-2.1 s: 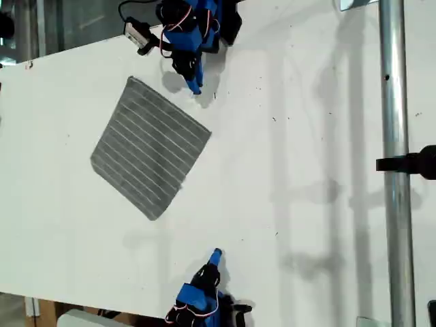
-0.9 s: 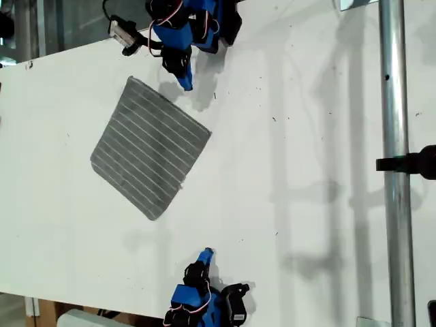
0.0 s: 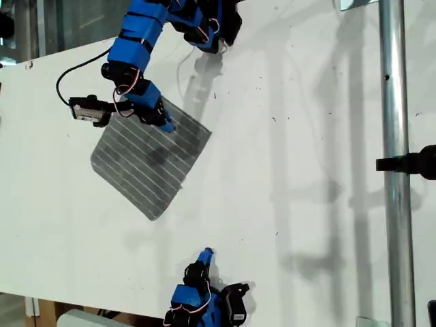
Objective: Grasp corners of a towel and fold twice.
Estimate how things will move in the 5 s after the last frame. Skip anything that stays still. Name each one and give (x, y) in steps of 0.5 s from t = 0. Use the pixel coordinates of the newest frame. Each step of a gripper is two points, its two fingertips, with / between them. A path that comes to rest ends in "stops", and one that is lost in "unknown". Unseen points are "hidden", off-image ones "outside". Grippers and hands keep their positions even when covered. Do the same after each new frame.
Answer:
robot's left gripper: (210, 251)/(210, 250) (210, 251)/(210, 250) (210, 251)/(210, 250) (210, 251)/(210, 250) (199, 252)/(199, 252) (170, 230)/(171, 230) (153, 217)/(153, 217) (153, 211)/(161, 195) (150, 214)/(161, 197) (146, 212)/(157, 197) (157, 215)/(166, 202)
robot's right gripper: (169, 126)/(168, 120) (183, 129)/(176, 110) (191, 126)/(184, 108) (193, 132)/(193, 132) (194, 133)/(194, 133) (196, 135)/(196, 135) (209, 138)/(209, 137) stops

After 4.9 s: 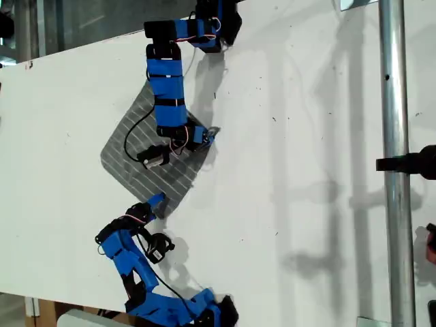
gray striped towel: (157, 149) (157, 152) (174, 156) (196, 169) (190, 167) (177, 160) (169, 157) (169, 162) (168, 167) stops
robot's left gripper: (153, 213)/(164, 199) (162, 218)/(163, 217) (181, 219)/(182, 219) (208, 241)/(209, 240) (185, 227)/(186, 227) (137, 203)/(137, 202) (148, 207)/(149, 206) (161, 209)/(161, 208) (153, 219)/(157, 209) (158, 228)/(163, 218) (206, 245)/(211, 239)
robot's right gripper: (210, 135)/(210, 135) (209, 136)/(209, 136) (218, 130)/(218, 130) (249, 134)/(249, 134) (210, 122)/(210, 122) (161, 104)/(161, 103) (183, 109)/(183, 109) (189, 109)/(189, 109) (187, 92)/(187, 78) (192, 88)/(196, 71) (193, 110)/(200, 88)

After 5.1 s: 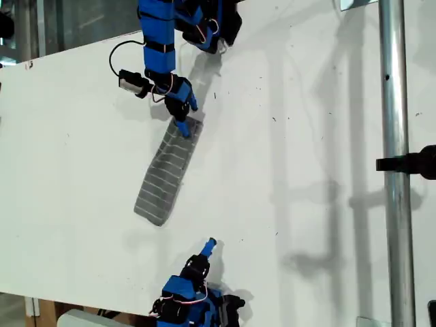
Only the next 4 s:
gray striped towel: (168, 169) (167, 171) (168, 168) (178, 155) (188, 142) stops
robot's left gripper: (207, 247)/(212, 241) (213, 249)/(215, 247) (217, 247)/(219, 245) (218, 246)/(220, 244) (219, 246)/(221, 244) (218, 246)/(220, 244) (220, 251)/(221, 247) stops
robot's right gripper: (192, 112)/(199, 90) (181, 124)/(189, 108) (180, 127)/(180, 126) (189, 95)/(189, 94) (179, 143)/(180, 141) (144, 143)/(147, 137) (179, 94)/(179, 94) (194, 85)/(197, 81) (195, 85)/(197, 81)

